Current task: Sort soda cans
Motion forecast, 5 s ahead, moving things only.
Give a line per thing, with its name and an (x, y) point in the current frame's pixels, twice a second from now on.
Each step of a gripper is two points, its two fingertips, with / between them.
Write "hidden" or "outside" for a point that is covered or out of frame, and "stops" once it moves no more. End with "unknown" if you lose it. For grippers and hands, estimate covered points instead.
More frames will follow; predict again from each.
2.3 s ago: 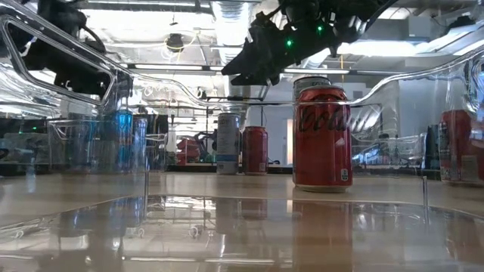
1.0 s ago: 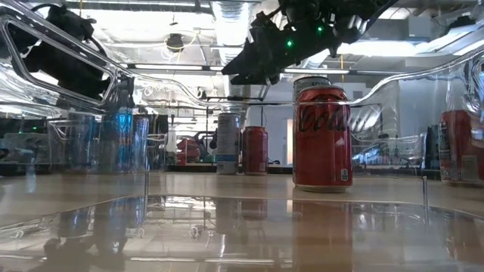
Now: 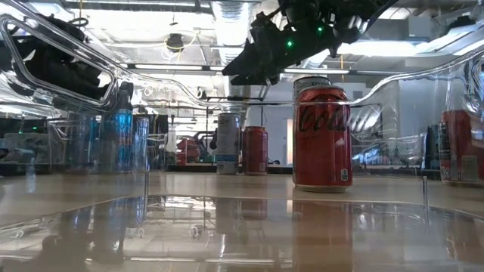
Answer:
robot's left gripper: (110, 105)/(125, 105) (109, 107)/(125, 107) (110, 109)/(126, 108) (110, 109)/(127, 108) (109, 112)/(127, 111) (108, 111)/(128, 111) (110, 100)/(129, 101) (129, 83)/(142, 78) (150, 58)/(159, 48) (164, 60)/(174, 52) (171, 50)/(180, 42)
robot's right gripper: (223, 73)/(232, 83) (223, 73)/(232, 83) (223, 73)/(232, 83) (223, 73)/(232, 83) (223, 73)/(232, 83) (223, 73)/(232, 83) (224, 67)/(234, 79) (251, 61)/(263, 73) (265, 95)/(276, 104) (248, 114)/(260, 121) (247, 128)/(260, 134)

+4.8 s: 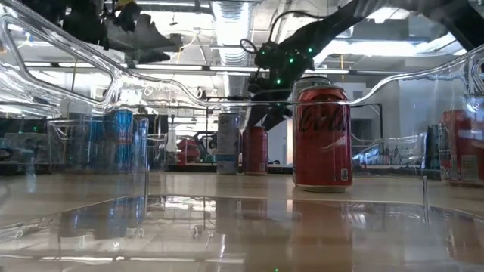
red soda can: (255, 150) (255, 150) (255, 150) (256, 150) (266, 150) (275, 149) (283, 149) stops
clear plastic bin with handles: (265, 166) (269, 166) (272, 166) (278, 166) stops
robot's left gripper: (170, 55)/(179, 47) (171, 45)/(180, 37) (171, 45)/(180, 36) (171, 47)/(180, 38) (171, 48)/(180, 39) (171, 50)/(180, 41) stops
robot's right gripper: (248, 127)/(260, 133) (246, 128)/(260, 134) (250, 129)/(260, 134) (257, 132)/(264, 135) (269, 114)/(276, 119) (283, 120)/(290, 125) (283, 124)/(291, 129) (283, 125)/(294, 132) (273, 122)/(285, 130) (272, 125)/(283, 132) (274, 127)/(285, 135)

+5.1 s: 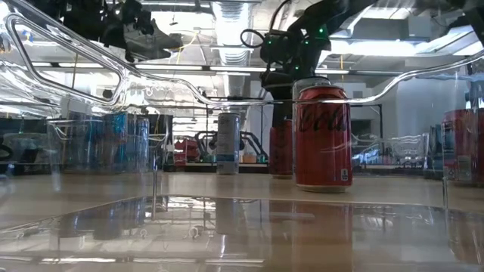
red soda can: (284, 149) (285, 149) (291, 138) (295, 117) (315, 98) hidden hidden hidden hidden hidden hidden
robot's right gripper: (275, 128)/(286, 135) (278, 130)/(288, 135) (280, 117)/(290, 122) (284, 96)/(293, 102) (305, 73)/(316, 79) (322, 104)/(335, 107) (323, 130)/(337, 134) (319, 132)/(336, 136) (320, 127)/(338, 131) (344, 99)/(364, 105) (375, 81)/(395, 87)

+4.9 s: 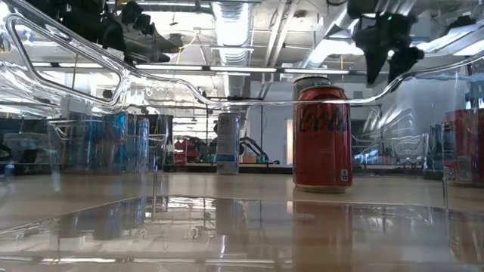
red soda can: (463, 147) (463, 147) (463, 147) (463, 147) (458, 147) (447, 146) (439, 147) (436, 147) (382, 104) (352, 104) (358, 151)
robot's right gripper: (368, 85)/(389, 90) (399, 72)/(422, 78) (450, 95)/(477, 95) (461, 107)/outside (442, 116)/(477, 115) (444, 124)/(477, 121) (419, 125)/(446, 127) (415, 122)/(437, 124) (372, 81)/(390, 90) (343, 86)/(359, 92) (331, 94)/(347, 98)

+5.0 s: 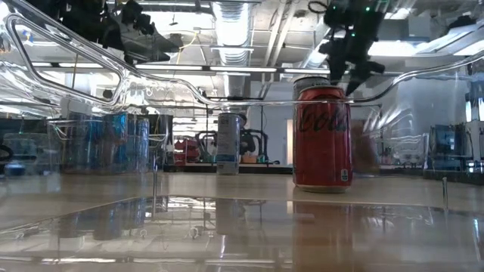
red soda can: (358, 151) (366, 162) (368, 162) (366, 163) (352, 163) (351, 162) (351, 162) (371, 162) stops
robot's right gripper: (331, 94)/(347, 98) (344, 100)/(360, 102) (363, 131)/(380, 131) (369, 154)/(387, 154) (360, 159)/(378, 160) (351, 139)/(364, 142) (340, 139)/(342, 141) (370, 150)/(368, 146) (378, 134)/(377, 131) (377, 146)/(373, 146) (376, 166)/(369, 166)

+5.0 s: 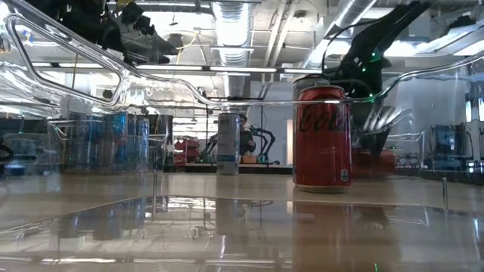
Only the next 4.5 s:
red soda can: (368, 163) (359, 163) (348, 162) (347, 155) (343, 123) (304, 90) (265, 56) (240, 33) (237, 26) (234, 23)
robot's left gripper: (170, 58)/(178, 50) (170, 58)/(178, 51) (170, 58)/(178, 51) (170, 58)/(178, 50) (170, 58)/(178, 50) (194, 32)/(191, 20) (218, 22)/(214, 12) (224, 21)/(215, 10) (225, 22)/(214, 7) (228, 19)/(220, 3)
robot's right gripper: (376, 166)/(369, 166) (365, 168)/(359, 170) (353, 173)/(350, 177) (353, 170)/(351, 172) (352, 123)/(349, 129) (314, 52)/(313, 68) (258, 26)/(257, 46) (237, 35)/(239, 54) (235, 25)/(237, 45) (234, 19)/(236, 38)

